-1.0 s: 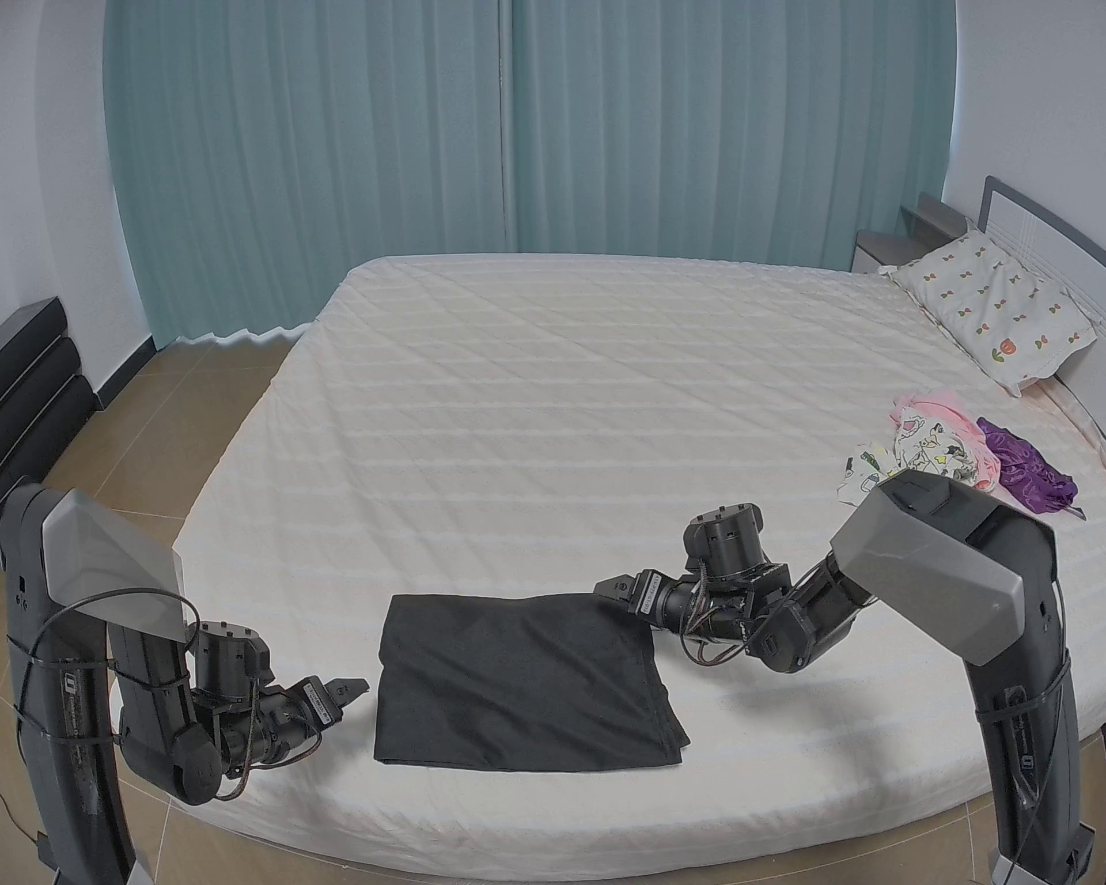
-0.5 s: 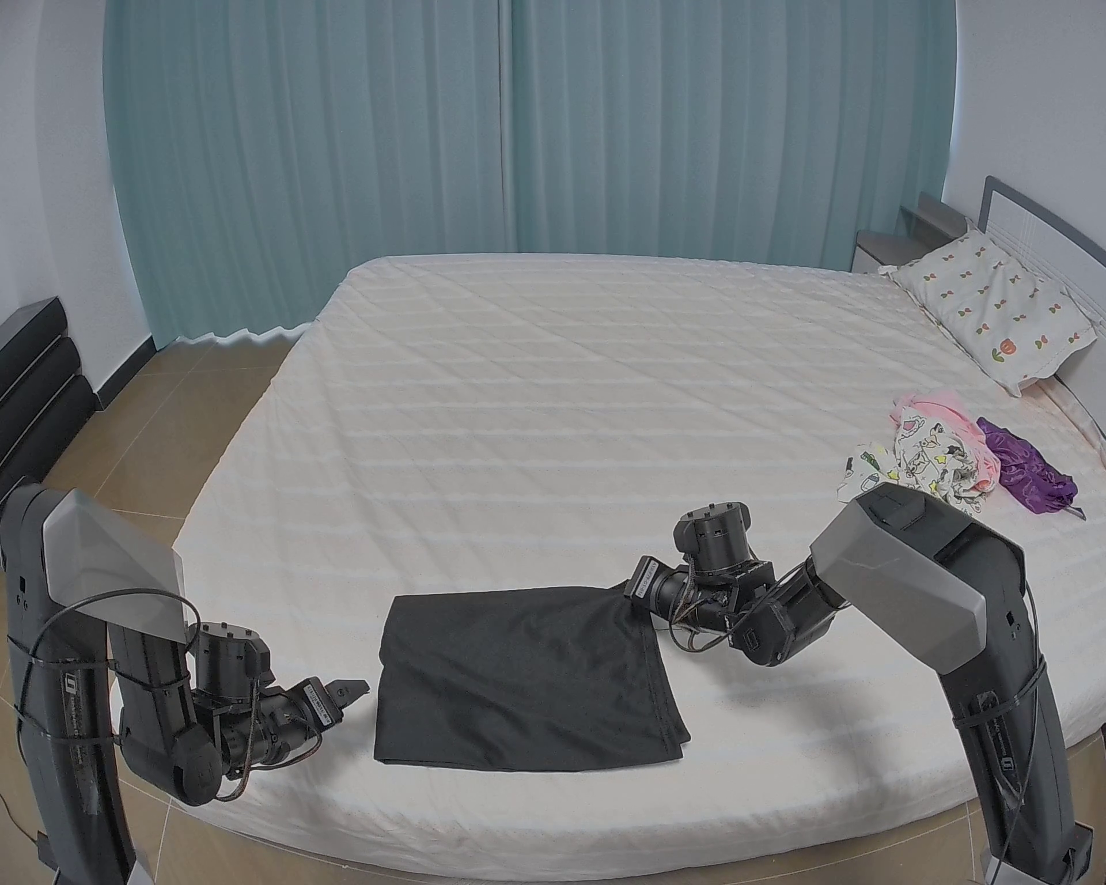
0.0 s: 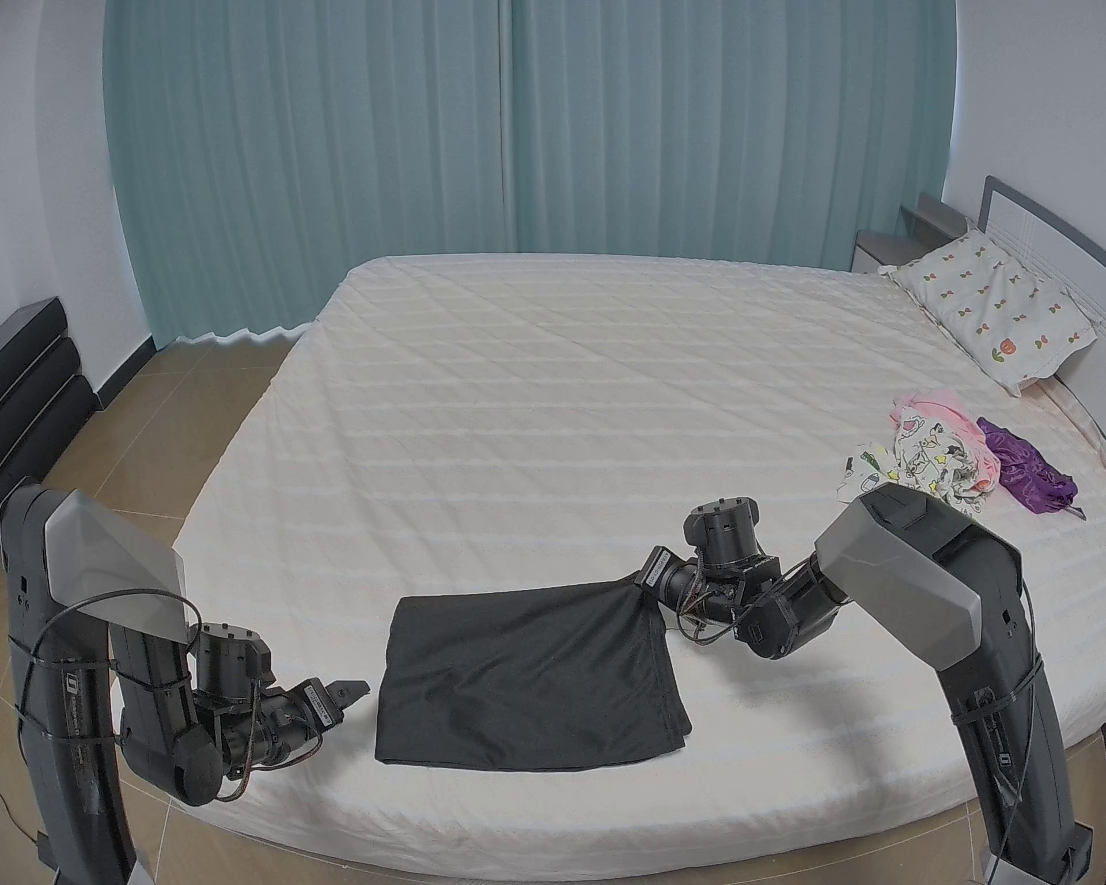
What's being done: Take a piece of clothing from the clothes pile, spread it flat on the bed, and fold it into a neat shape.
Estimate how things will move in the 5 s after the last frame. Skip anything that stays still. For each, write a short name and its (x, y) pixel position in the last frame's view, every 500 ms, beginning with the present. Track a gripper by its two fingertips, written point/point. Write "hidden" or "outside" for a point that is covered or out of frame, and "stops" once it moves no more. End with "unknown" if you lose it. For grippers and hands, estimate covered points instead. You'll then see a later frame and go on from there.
robot's left gripper: (309, 719)/(365, 687) (309, 720)/(365, 688) (309, 720)/(365, 688) (310, 721)/(366, 689) (310, 721)/(366, 689) (310, 721)/(366, 689) (298, 692)/(354, 660) (235, 622)/(291, 590) (153, 672)/(206, 648) (95, 734)/(145, 733) (51, 732)/(106, 740)
robot's right gripper: (644, 575)/(647, 577) (642, 571)/(660, 584) (650, 623)/(708, 650) (641, 709)/(707, 715) (686, 739)/(689, 739) (682, 745)/(705, 743) (702, 686)/(770, 691) (832, 601)/(891, 619) (946, 618)/(998, 631) (1029, 681)/(1075, 686) (1061, 709)/outside

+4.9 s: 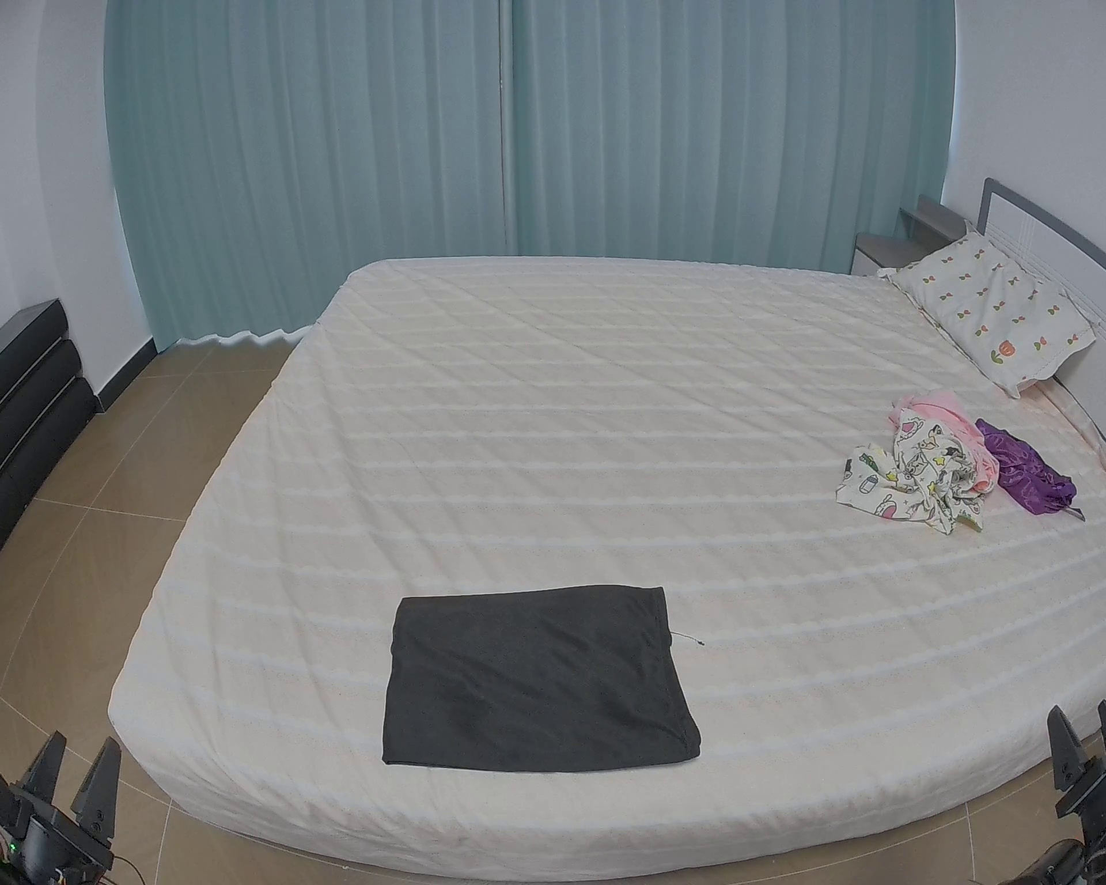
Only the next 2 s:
robot's left gripper: (62, 736)/(114, 742) (25, 725)/(89, 740) (19, 723)/(89, 745) (51, 737)/(128, 777) (55, 738)/(136, 784)
robot's right gripper: (1056, 706)/(1101, 703) (1068, 715)/outside (1037, 750)/(1103, 690) stops

